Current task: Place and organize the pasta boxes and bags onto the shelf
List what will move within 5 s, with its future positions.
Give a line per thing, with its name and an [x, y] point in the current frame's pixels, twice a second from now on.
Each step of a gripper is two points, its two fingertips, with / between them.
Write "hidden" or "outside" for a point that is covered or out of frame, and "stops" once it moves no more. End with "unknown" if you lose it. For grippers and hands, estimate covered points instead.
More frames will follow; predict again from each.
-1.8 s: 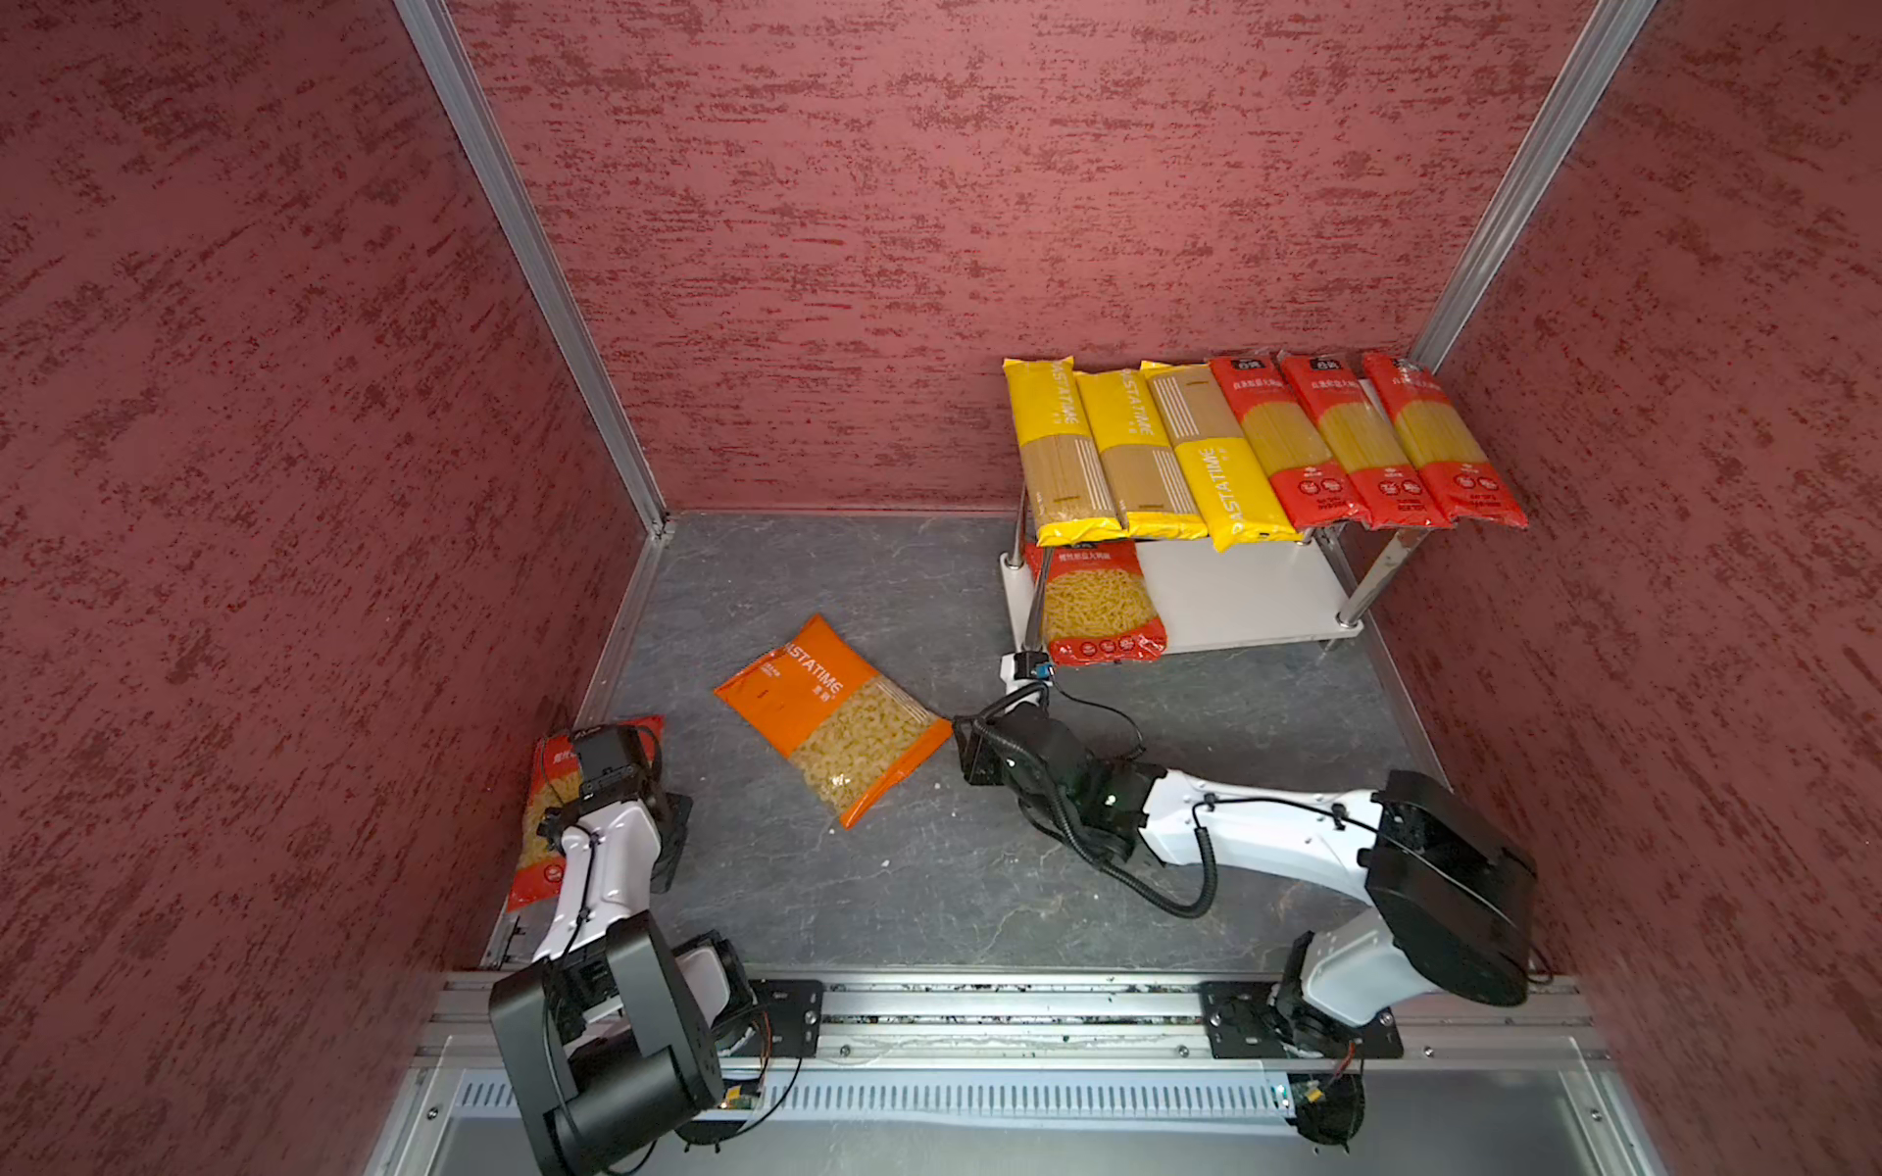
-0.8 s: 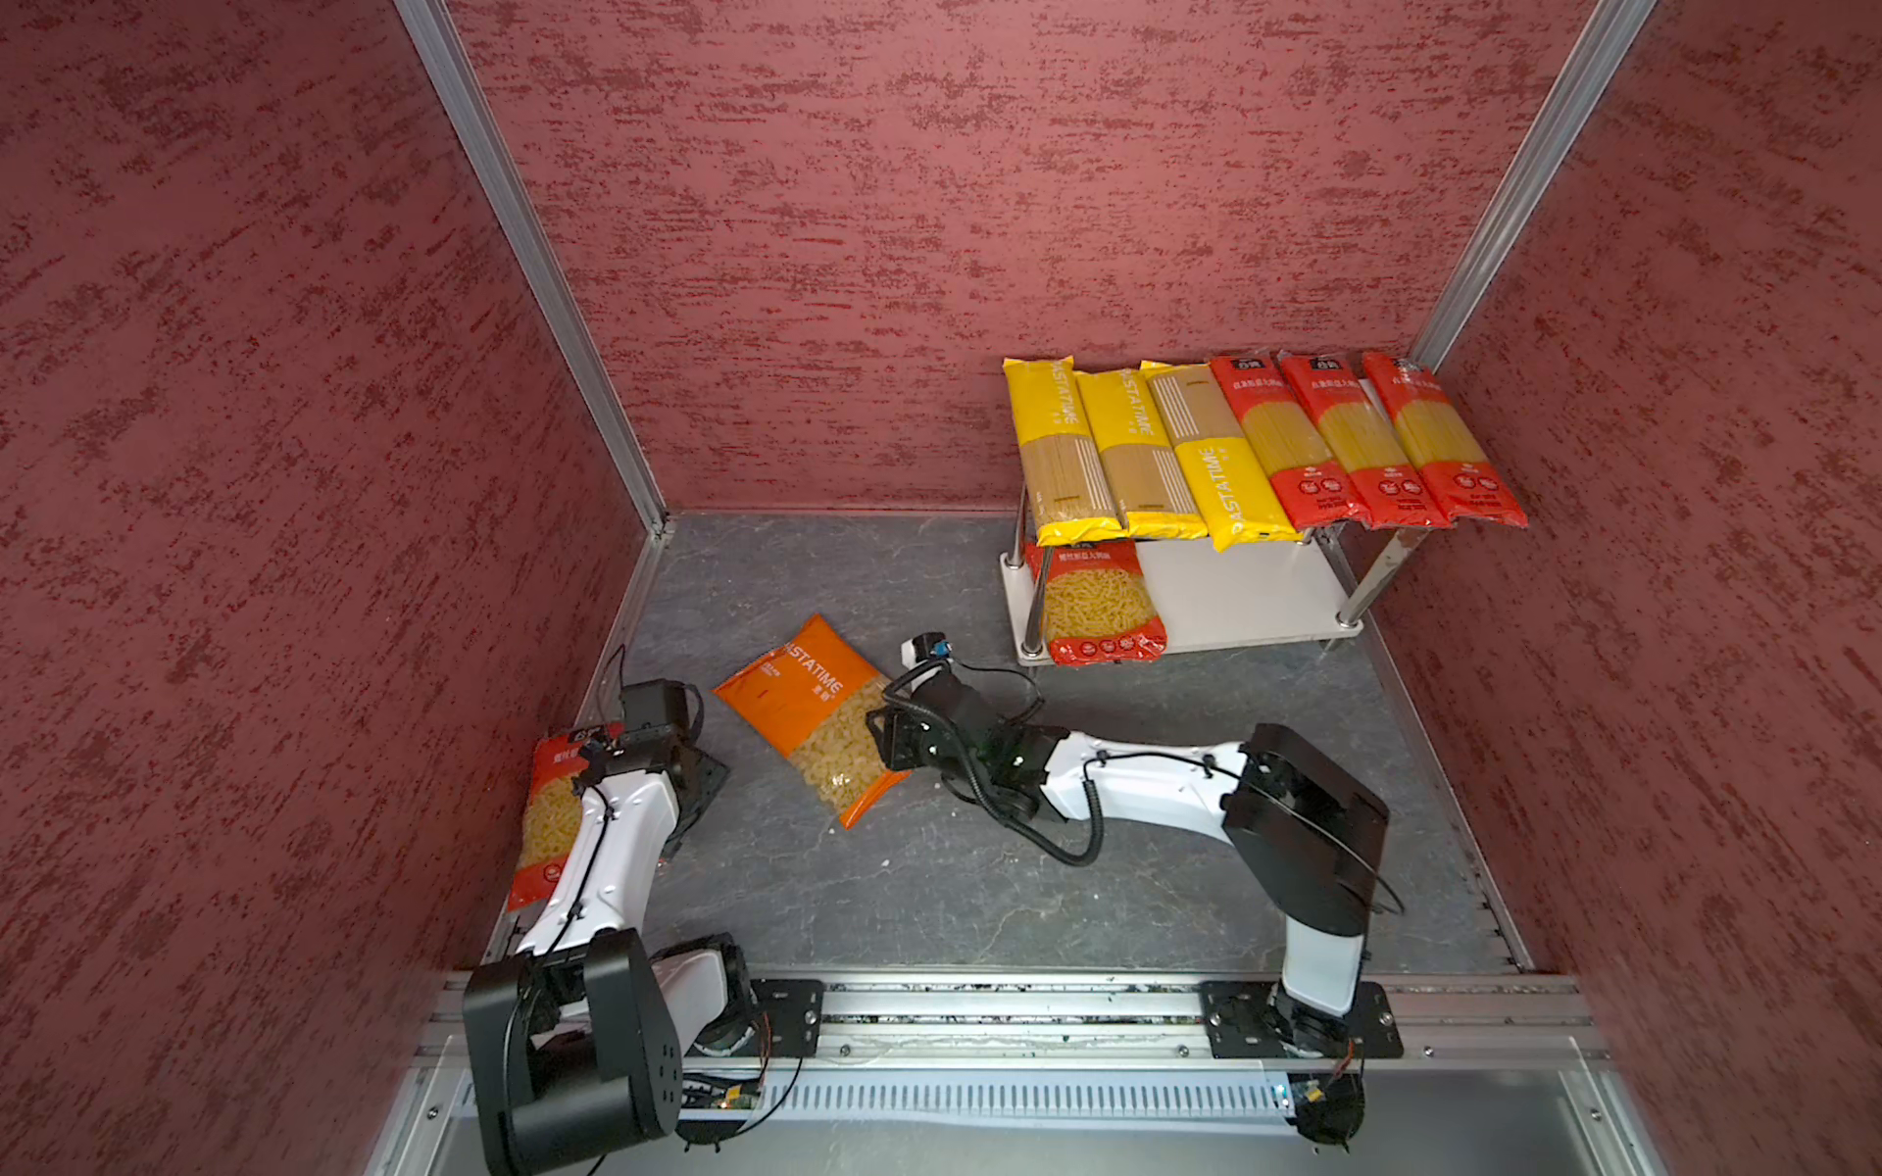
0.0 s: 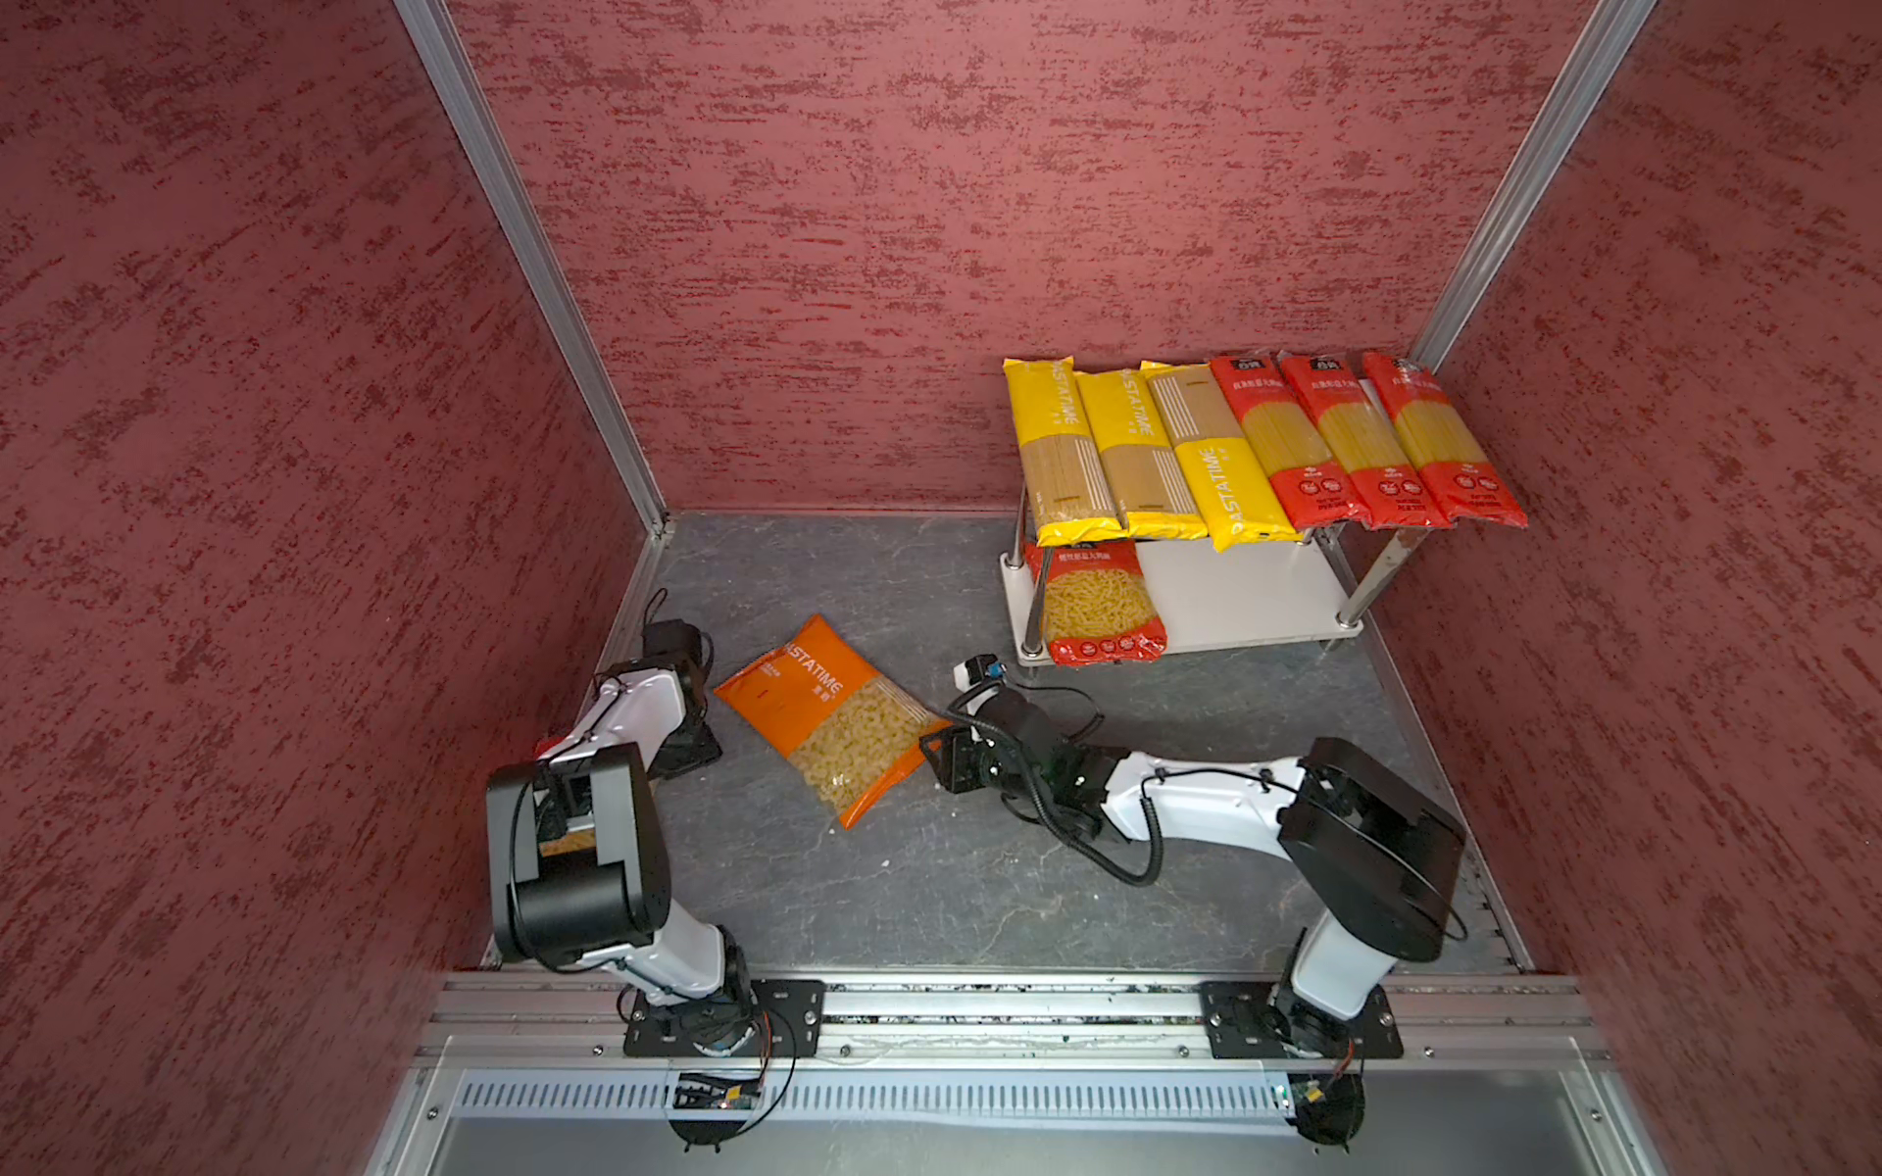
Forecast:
red bag of short pasta: [582, 814] [582, 814] [588, 808] [673, 770] [844, 779] [864, 790] [870, 782] [969, 801] [1023, 801] [1032, 803] [1047, 806]
robot's left gripper: [624, 788]/[683, 765] [620, 780]/[651, 771] [631, 768]/[639, 766] [712, 726]/[716, 725] [858, 727]/[890, 722] [786, 744]/[830, 721] [823, 794]/[849, 780] [905, 786]/[935, 772] [936, 798]/[977, 784] [979, 795]/[1005, 786] [1010, 798]/[1019, 796]
robot's right gripper: [921, 744]/[943, 740] [934, 726]/[956, 723] [934, 726]/[956, 724] [935, 726]/[957, 724] [941, 729]/[964, 730] [929, 769]/[962, 776] [898, 773]/[904, 775] [1015, 776]/[1020, 777] [1064, 792]/[1098, 805] [1046, 794]/[1069, 804] [1072, 793]/[1077, 794]

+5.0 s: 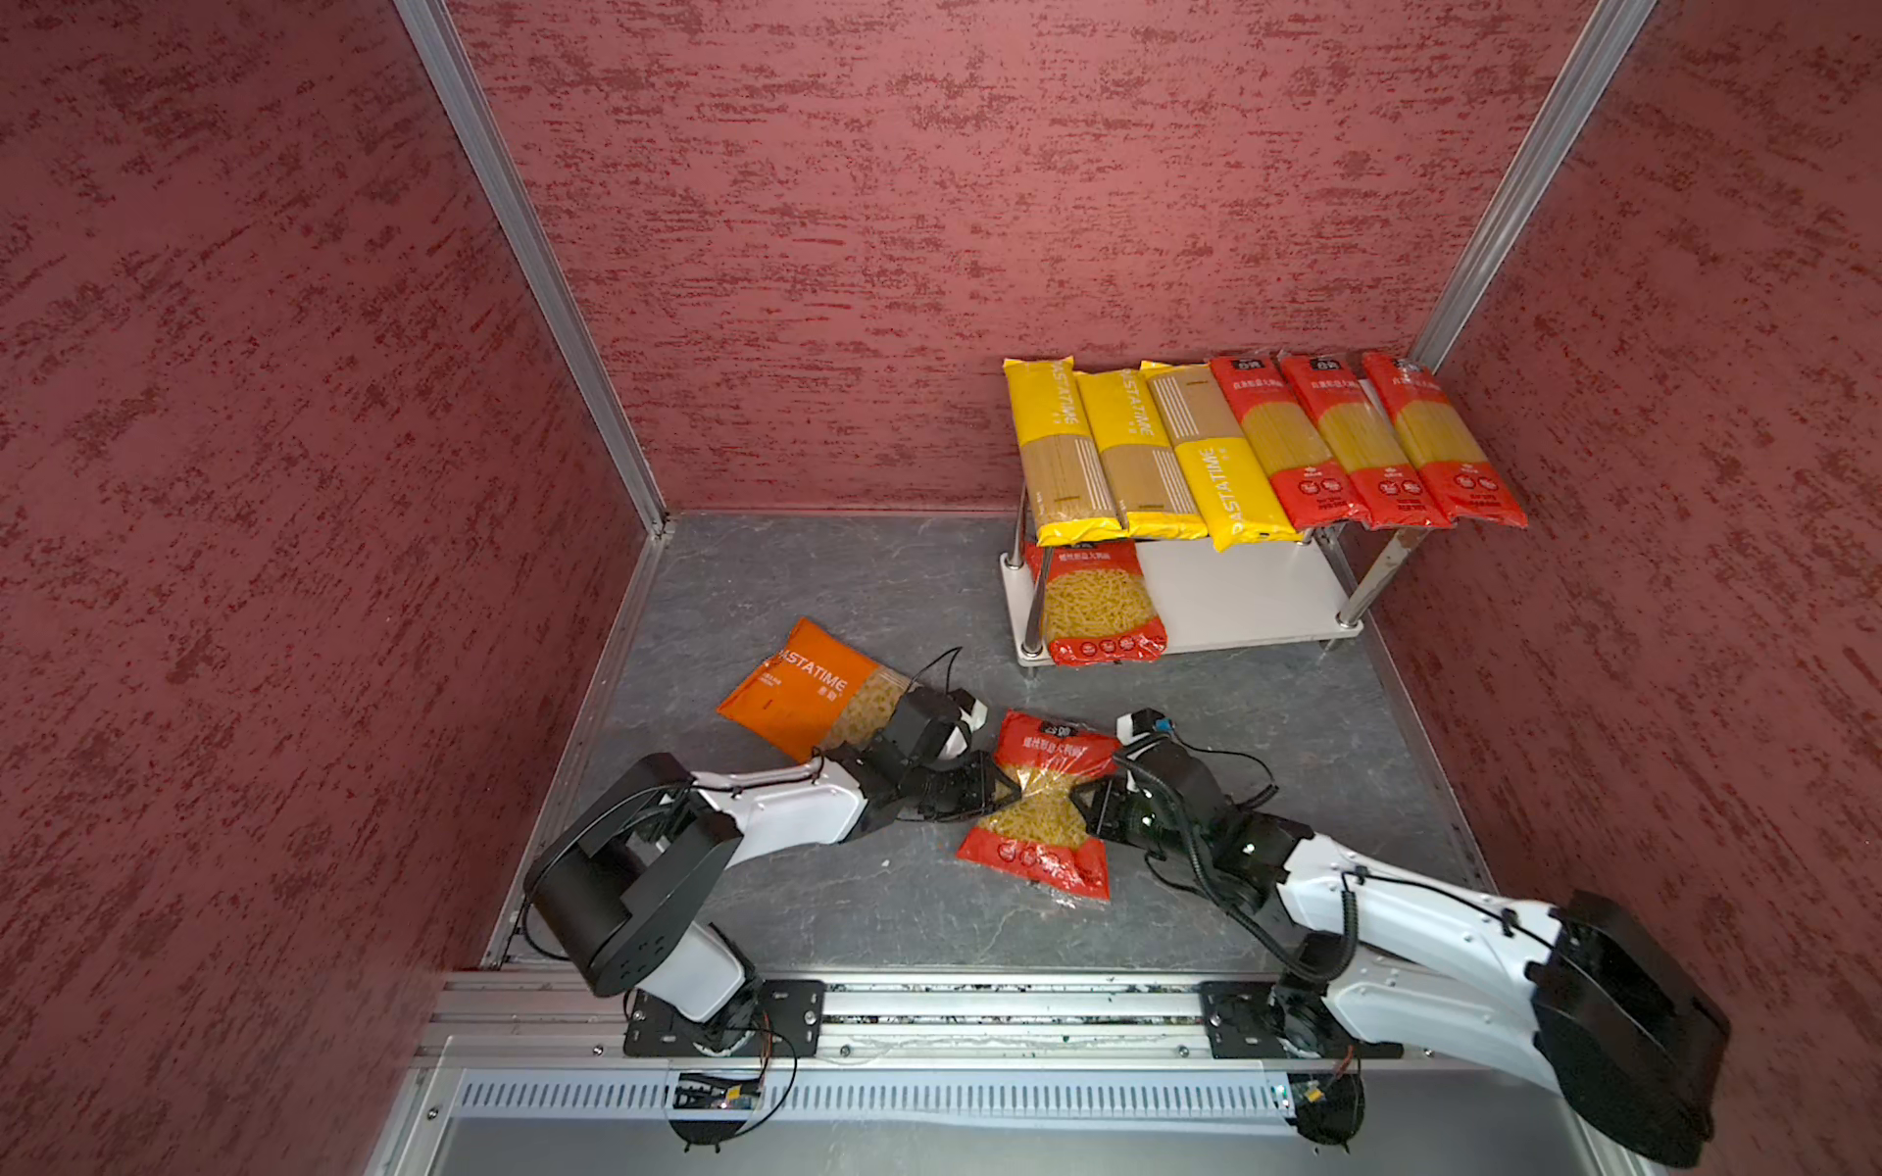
red bag of short pasta: [1047, 806] [1098, 748] [1150, 684] [1155, 644] [1164, 628] [1173, 612] [1181, 592] stops
robot's left gripper: [1010, 798]/[1019, 796] [1063, 735]/[1070, 734] [1122, 675]/[1130, 675] [1125, 643]/[1133, 642] [1129, 637]/[1137, 634] [1157, 599]/[1164, 597] [1163, 565]/[1169, 563] [1144, 587]/[1172, 576] [1135, 589]/[1160, 581] [1168, 620]/[1173, 620] [1124, 611]/[1156, 611]
robot's right gripper: [1072, 793]/[1077, 794] [1127, 735]/[1131, 736] [1186, 671]/[1190, 673] [1183, 608]/[1205, 619] [1213, 640]/[1245, 664] [1222, 679]/[1252, 705] [1214, 697]/[1242, 723] [1213, 705]/[1240, 733] stops

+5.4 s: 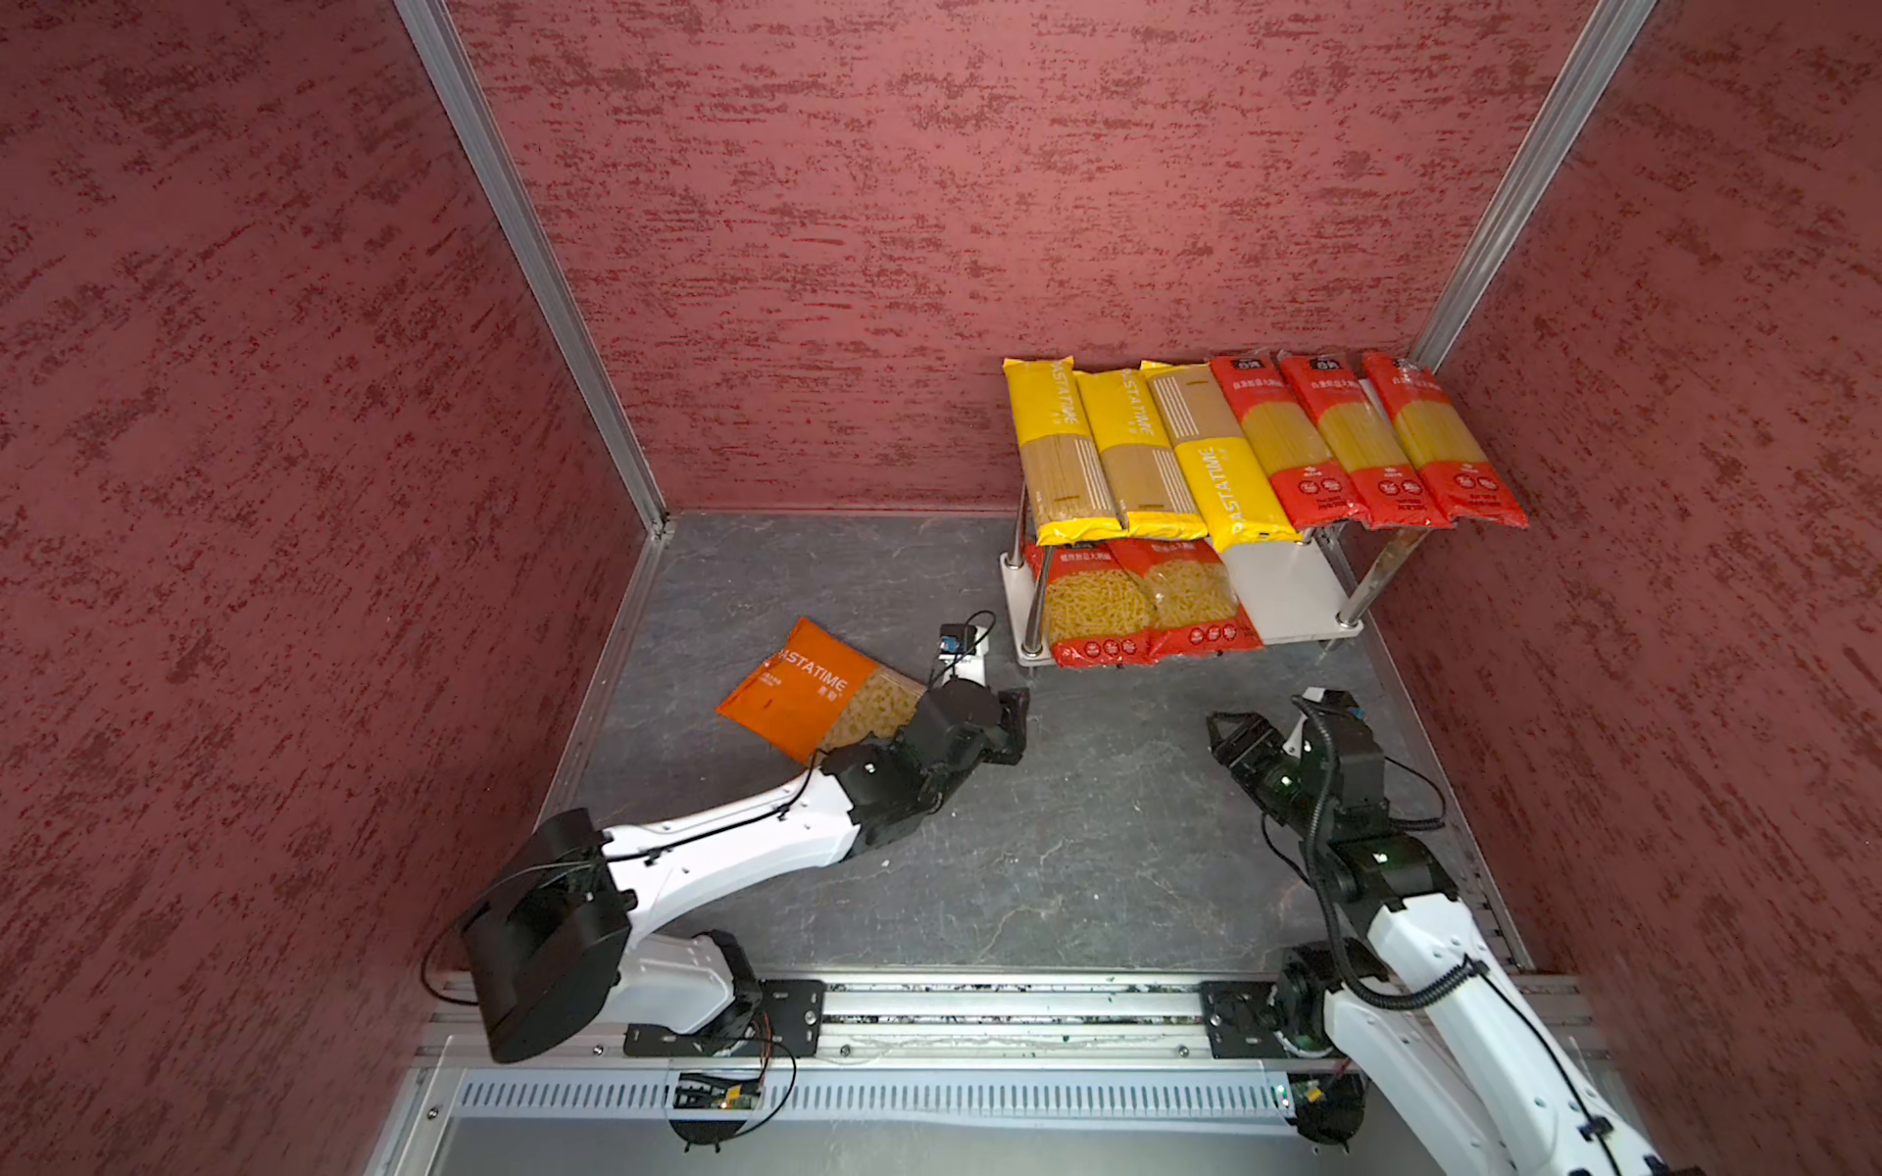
orange bag of short pasta: [841, 717] [841, 717] [841, 717] [841, 717] [856, 740] [878, 774] [887, 796] [888, 800] [889, 801] [912, 817] [1005, 815]
robot's left gripper: [993, 691]/[1028, 693] [844, 705]/[884, 693] [783, 756]/[819, 729] [792, 751]/[829, 723] [808, 762]/[846, 738] [813, 758]/[857, 740] [822, 776]/[872, 758] [814, 853]/[863, 829] [833, 883]/[872, 855] [865, 850]/[897, 830] [950, 833]/[984, 823]
robot's right gripper: [1208, 718]/[1233, 747] [1136, 728]/[1164, 751] [961, 754]/[996, 769] [912, 738]/[943, 758] [901, 736]/[903, 738] [935, 798]/[936, 798] [936, 844]/[959, 856] [967, 760]/[1007, 769] [914, 744]/[950, 745] [935, 816]/[961, 820] [1055, 824]/[1084, 845]

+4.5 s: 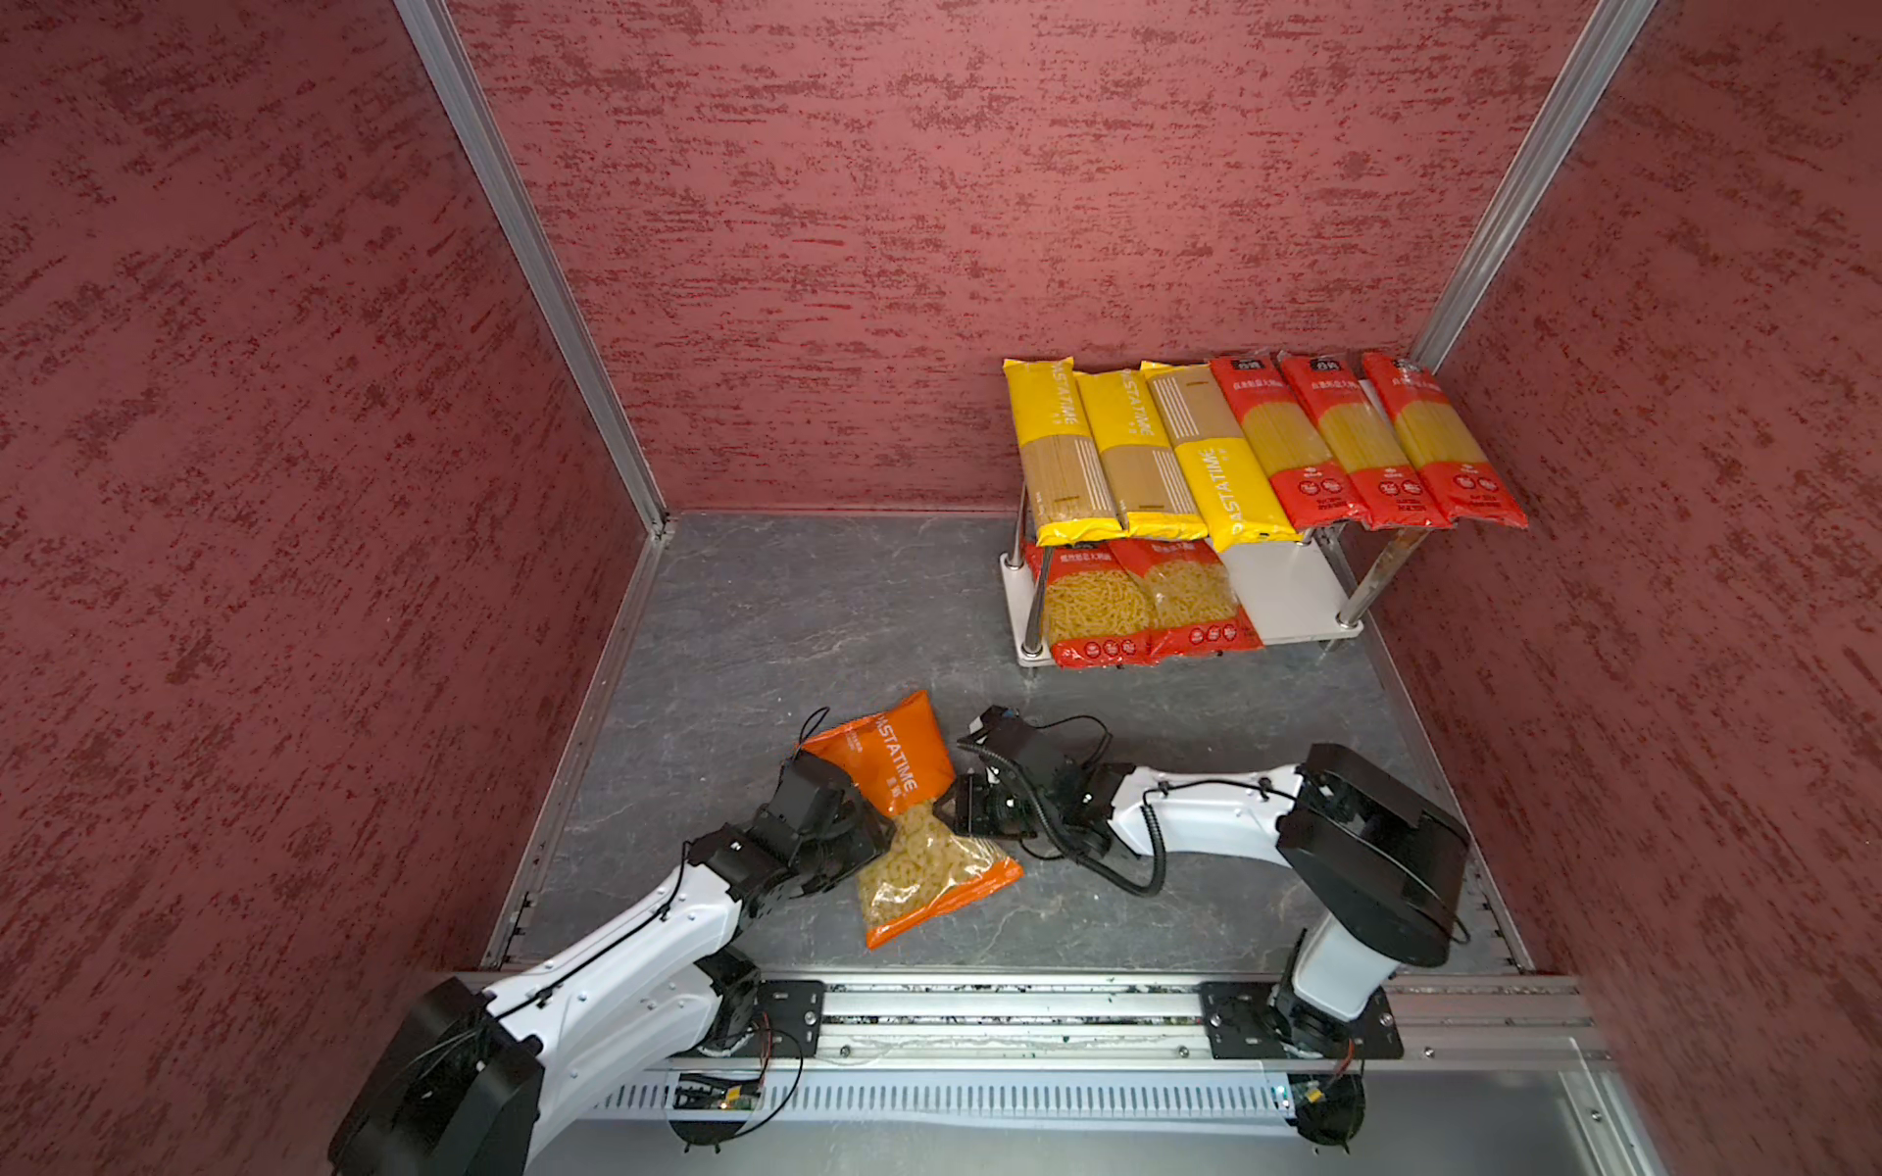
orange bag of short pasta: [906, 817] [999, 815] [1017, 814] [1016, 814] [1009, 814] [1020, 829] [1041, 817] [1082, 788] [1188, 685] [1209, 626] [1256, 617]
robot's left gripper: [862, 851]/[894, 830] [946, 835]/[979, 824] [925, 815]/[965, 796] [949, 828]/[982, 811] [961, 817]/[977, 809] [977, 820]/[984, 818] [1002, 804]/[1008, 803] [1052, 773]/[1059, 773] [1158, 676]/[1165, 677] [1186, 616]/[1193, 616] [1230, 586]/[1234, 586]
robot's right gripper: [933, 812]/[959, 815] [1044, 824]/[1074, 845] [1090, 778]/[1125, 799] [1031, 786]/[1062, 800] [1037, 792]/[1044, 796] [1045, 806]/[1048, 808] [1071, 799]/[1073, 800] [1117, 773]/[1120, 774] [1230, 671]/[1234, 674] [1243, 604]/[1246, 606] [1296, 574]/[1321, 598]

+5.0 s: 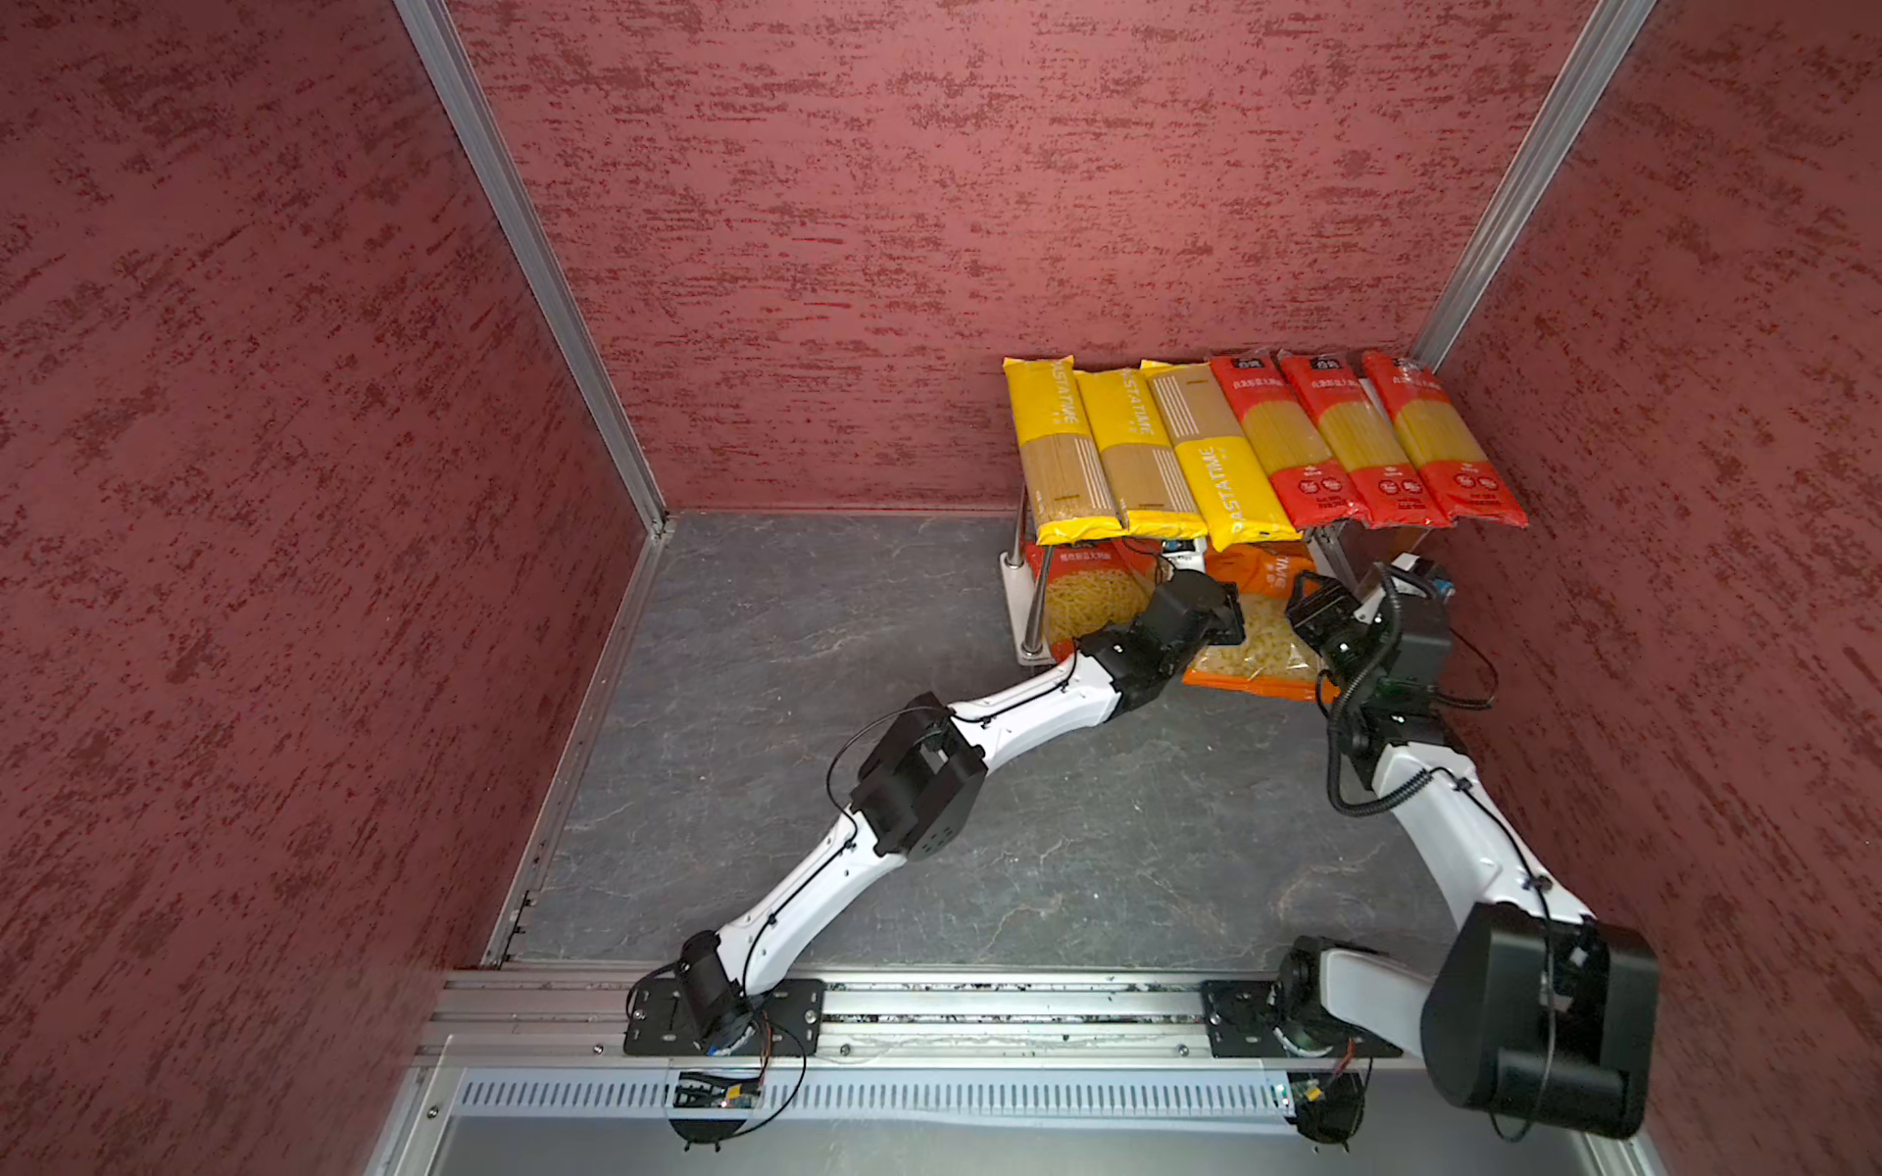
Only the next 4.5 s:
robot's left gripper: [1229, 586]/[1234, 586] [1237, 596]/[1242, 596] [1237, 597]/[1242, 597] [1225, 597]/[1229, 596] [1213, 585]/[1218, 585] [1190, 608]/[1227, 607] [1133, 711]/[1185, 740] [812, 653]/[871, 659] [731, 678]/[797, 674] [743, 656]/[810, 653]
robot's right gripper: [1296, 574]/[1321, 598] [1294, 634]/[1318, 666] [1262, 686]/[1262, 725] [1273, 666]/[1269, 681] [1289, 626]/[1289, 630] [1303, 629]/[1304, 663] [1292, 655]/[1318, 689] [1287, 680]/[1333, 705] [1253, 674]/[1308, 689] [1250, 656]/[1318, 673]

